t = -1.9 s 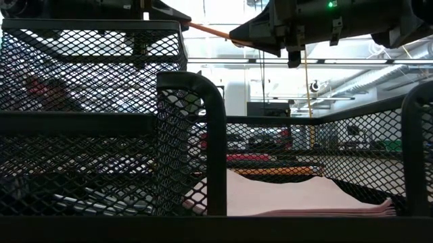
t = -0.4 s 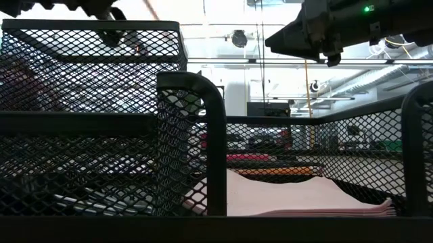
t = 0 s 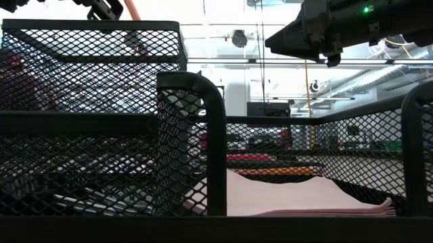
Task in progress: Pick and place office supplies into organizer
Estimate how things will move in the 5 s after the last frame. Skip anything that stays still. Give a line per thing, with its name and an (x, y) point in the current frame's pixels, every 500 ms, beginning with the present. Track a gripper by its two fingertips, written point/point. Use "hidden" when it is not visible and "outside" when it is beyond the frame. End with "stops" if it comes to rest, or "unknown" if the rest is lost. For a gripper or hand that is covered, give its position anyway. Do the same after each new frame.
orange pencil: (131, 5) (70, 12) (73, 55) (78, 83) (100, 100) stops
robot's left gripper: outside outside outside (113, 18)/outside outside (166, 15)/outside (166, 15)/outside (165, 19)/outside (165, 21)/outside (164, 22)/outside (163, 25)/outside
robot's right gripper: (267, 43)/(272, 48) (267, 46)/(272, 51) (267, 46)/(272, 51) (268, 50)/(273, 54) (268, 73)/(269, 74) (304, 98)/(293, 101) (330, 117)/(318, 120) (321, 123)/(310, 125) (322, 158)/(311, 157) (312, 182)/(302, 178) (317, 189)/(316, 189)

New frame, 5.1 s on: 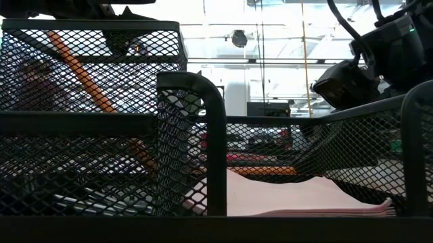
orange pencil with red eraser: (254, 171) (256, 162) (251, 132) (242, 110) (232, 88) (220, 70) (207, 65) (206, 65) (206, 66) (206, 65) (201, 35)
robot's left gripper: (163, 25)/(155, 0) (164, 28)/(158, 1) (165, 30)/(162, 3) (168, 42)/(167, 14) (158, 69)/(162, 40) (156, 67)/(161, 37) (150, 68)/(154, 37) (147, 72)/(151, 43) (151, 62)/(152, 55) (150, 58)/(150, 55) (144, 54)/(144, 50)
robot's right gripper: (316, 188)/(315, 187) (305, 160)/(303, 159) (302, 132)/(301, 132) (296, 89)/(294, 89) (279, 85)/(278, 85) (253, 78)/(252, 79) (241, 73)/(240, 73) (241, 72)/(240, 72) (242, 72)/(241, 72) (242, 70)/(241, 70) (238, 47)/(235, 52)

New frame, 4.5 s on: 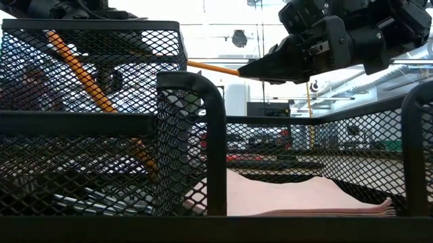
orange pencil with red eraser: (206, 67) (202, 37) (197, 7) hidden hidden hidden hidden hidden hidden hidden (150, 2)
robot's left gripper: (150, 59)/(150, 55) (145, 54)/(145, 51) (150, 14)/(150, 10) outside outside outside outside outside outside (163, 27)/outside (155, 41)/(153, 18)
robot's right gripper: (242, 70)/(241, 71) (239, 50)/(235, 55) outside outside outside outside outside outside outside outside outside

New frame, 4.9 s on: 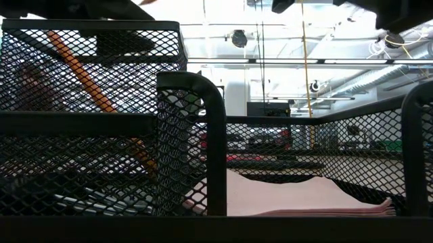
orange pencil with red eraser: (150, 1) (150, 7) (151, 12) (152, 18) (130, 44) (123, 84) (118, 95) stops
robot's left gripper: (156, 46)/(154, 23) (152, 24)/(149, 2) (150, 28)/(147, 7) (150, 29)/(147, 8) (150, 29)/(147, 8) (149, 32)/(146, 11) (149, 33)/(145, 12) (149, 33)/(145, 11) (148, 34)/(145, 13) stops
robot's right gripper: outside outside outside outside outside outside outside (263, 30)/(262, 32) (301, 88)/(301, 91) (308, 118)/(308, 120) (304, 139)/(305, 137)

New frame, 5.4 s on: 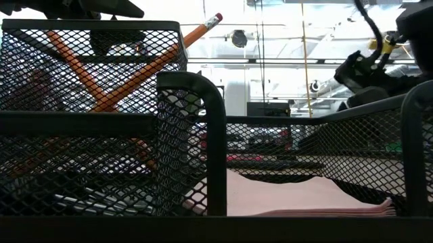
black pen: (264, 164) (264, 164) (262, 159) (264, 139) (255, 90) (223, 36) (208, 15) (204, 9) (204, 9) (203, 9) (200, 10)
robot's left gripper: (147, 37)/(144, 16) (147, 38)/(144, 17) (147, 39)/(144, 18) (147, 39)/(144, 18) (151, 25)/(148, 2) (155, 4)/outside (162, 2)/outside (169, 3)/outside outside stops
robot's right gripper: (301, 144)/(303, 144) (301, 168)/(303, 166) (301, 169)/(301, 169) (285, 149)/(286, 149) (272, 100)/(272, 102) (235, 16)/(235, 20) (212, 15)/(213, 18) (209, 10)/(209, 13) (209, 10)/(209, 13) (209, 9)/(210, 14) (208, 20)/(209, 24)

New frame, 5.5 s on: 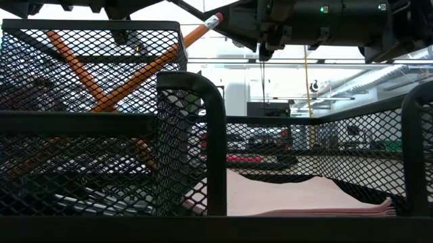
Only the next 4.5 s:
orange pencil with red eraser: (118, 95) (118, 95) (118, 95) (118, 95) (118, 94) (118, 89) (119, 84) (118, 81) (117, 80) (115, 79)
black pen: (195, 11) (185, 8) (151, 8) (117, 8) (91, 11) (95, 27) (98, 43) (100, 60) (97, 78) (95, 97)
robot's left gripper: outside outside outside outside outside outside outside outside outside (167, 1)/outside
robot's right gripper: (209, 27)/(210, 30) (231, 86)/(230, 88) (279, 86)/(279, 88) (305, 86)/(304, 89) (305, 87)/(304, 90) (305, 87)/(304, 90) (307, 94)/(306, 97) (307, 95)/(306, 98) (307, 96)/(306, 98) (278, 93)/(278, 95)

